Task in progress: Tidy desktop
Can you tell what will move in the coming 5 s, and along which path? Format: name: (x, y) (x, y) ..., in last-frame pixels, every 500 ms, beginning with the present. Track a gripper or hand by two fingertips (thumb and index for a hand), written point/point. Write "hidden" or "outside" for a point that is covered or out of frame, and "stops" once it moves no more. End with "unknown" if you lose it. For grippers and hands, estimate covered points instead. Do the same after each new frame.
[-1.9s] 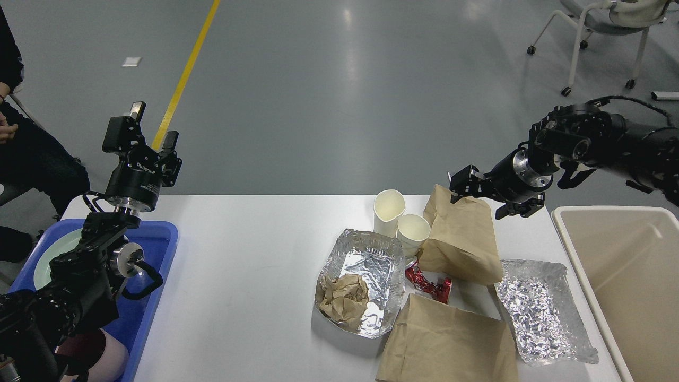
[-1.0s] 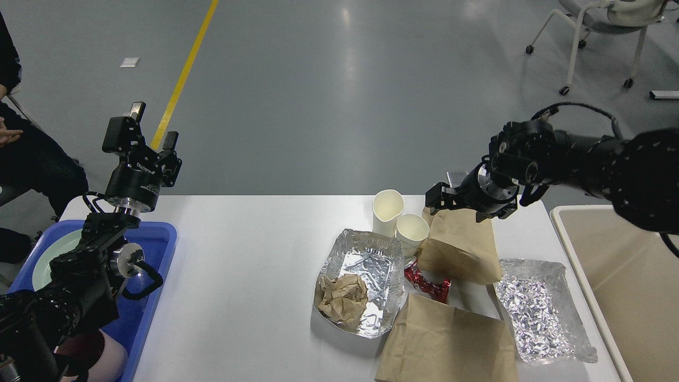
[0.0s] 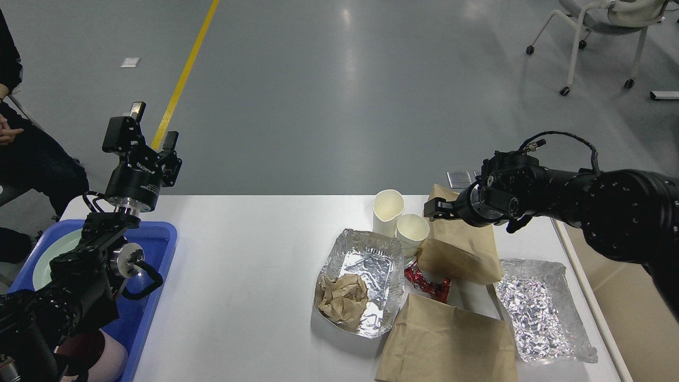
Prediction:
creased brown paper bag: (460, 239) (463, 240) (467, 235) (464, 194) (480, 120) (556, 151) (631, 193) (663, 275) (636, 286) (607, 297) (602, 299)
robot's right gripper: (435, 218)/(475, 221) (436, 226)/(467, 229) (454, 226)/(454, 226) (466, 184)/(466, 184) (490, 95)/(490, 95) (541, 76)/(541, 76) (660, 191)/(660, 191) outside (641, 207)/outside (518, 165)/(560, 179) (465, 167)/(512, 182)

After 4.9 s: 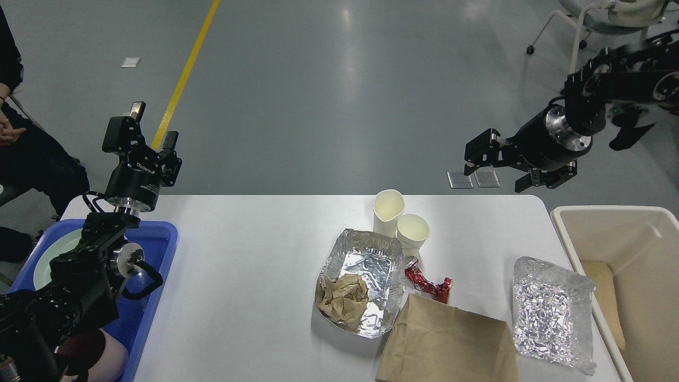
white paper cup: (412, 235) (412, 235) (412, 235) (412, 235) (424, 238) (456, 217) (491, 101) (602, 175) (652, 250) (622, 326) (626, 330)
robot's right gripper: (468, 171)/(515, 186) (452, 203)/(491, 217) (428, 218)/(464, 232) (427, 231)/(451, 240) (441, 244)/(441, 244) (482, 212)/(482, 212) (506, 107)/(506, 107) (615, 185)/(615, 185) (677, 239)/outside (632, 225)/(669, 257) (506, 169)/(544, 190)

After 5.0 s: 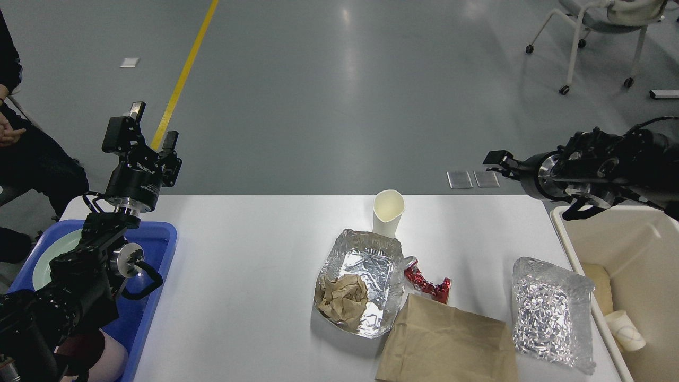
white paper cup: (388, 212) (388, 212) (388, 212) (388, 212) (389, 213) (392, 216) (415, 175) (440, 123) (558, 153) (646, 270) (627, 333)
robot's right gripper: (497, 168)/(535, 189) (422, 172)/(466, 186) (399, 197)/(436, 211) (397, 195)/(432, 211) (398, 206)/(425, 218) (410, 220)/(410, 220) (420, 191)/(420, 191) (470, 120)/(470, 120) (581, 159)/(581, 159) (664, 255)/outside (616, 249)/(648, 285)

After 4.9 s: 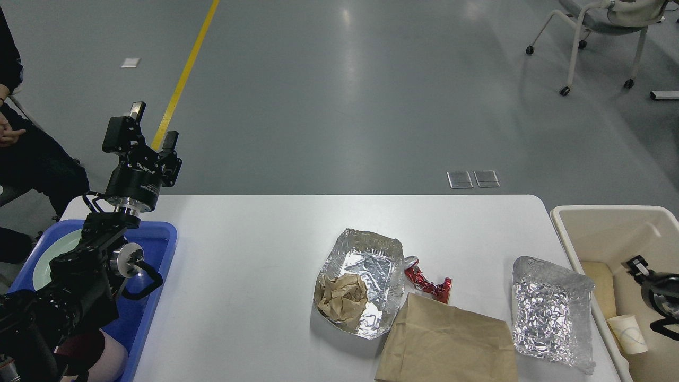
crinkled flat foil tray: (553, 314) (553, 314) (553, 314) (553, 314) (553, 314) (553, 314) (551, 312) (528, 259) (522, 212) (544, 136) (594, 201)
human hand: (6, 120)/(25, 132) (7, 125)/(17, 142) (3, 128)/(5, 146) (1, 127)/(3, 143) (10, 119)/(19, 131) (22, 124)/(25, 133) stops
robot's right gripper: (633, 268)/(667, 305) (578, 182)/(619, 207) (515, 213)/(562, 237) (552, 232)/(597, 259) (565, 280)/(609, 306) (566, 293)/(603, 315) (580, 290)/(580, 290) (569, 257)/(569, 257) (564, 202)/(564, 202) (580, 117)/(580, 117) (642, 198)/(642, 198)

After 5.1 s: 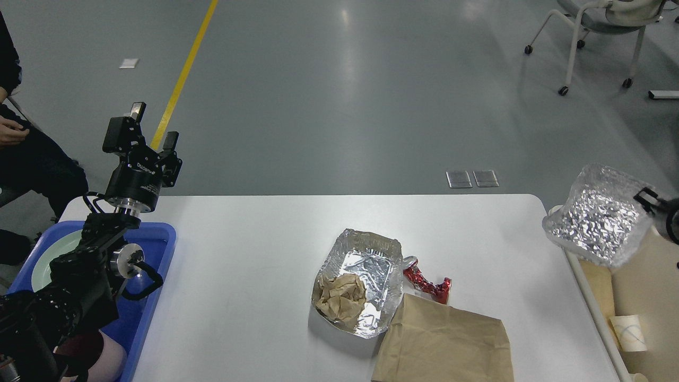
crinkled flat foil tray: (603, 215) (634, 254) (610, 305) (613, 328) stops
deep shiny foil tray: (361, 282) (361, 282) (361, 282) (361, 282) (361, 282) (361, 282) (361, 282) (361, 282) (361, 282) (358, 263) (384, 204)
crumpled brown paper wad: (343, 298) (343, 298) (343, 298) (343, 298) (343, 298) (343, 298) (343, 298) (343, 298) (343, 298) (339, 278) (363, 218)
human hand: (21, 126)/(29, 133) (24, 126)/(32, 132) (22, 126)/(31, 132) (19, 120)/(30, 130) (11, 114)/(17, 128) stops
robot's right gripper: (655, 211)/(655, 211) outside (678, 224)/outside (535, 153)/(575, 172) (425, 207)/(473, 216) (399, 252)/(440, 263) (386, 264)/(424, 276) (378, 273)/(407, 283) (396, 283)/(396, 283) (391, 279)/(391, 279) (416, 210)/(416, 210)

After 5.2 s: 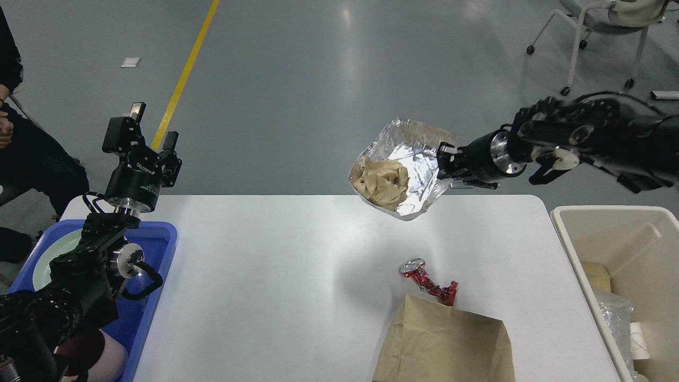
deep shiny foil tray: (404, 169) (493, 145) (603, 205) (648, 299) (645, 355) stops
crumpled brown paper wad: (381, 181) (466, 152) (579, 203) (633, 253) hidden hidden hidden hidden hidden hidden hidden
robot's right gripper: (445, 168)/(445, 168) (502, 123)/(502, 123) (654, 229)/(654, 229) outside (654, 265)/outside (496, 160)/(533, 178) (409, 190)/(454, 199) (416, 258)/(468, 267) (435, 295)/(482, 310) (462, 304)/(507, 322) (463, 279)/(509, 293)

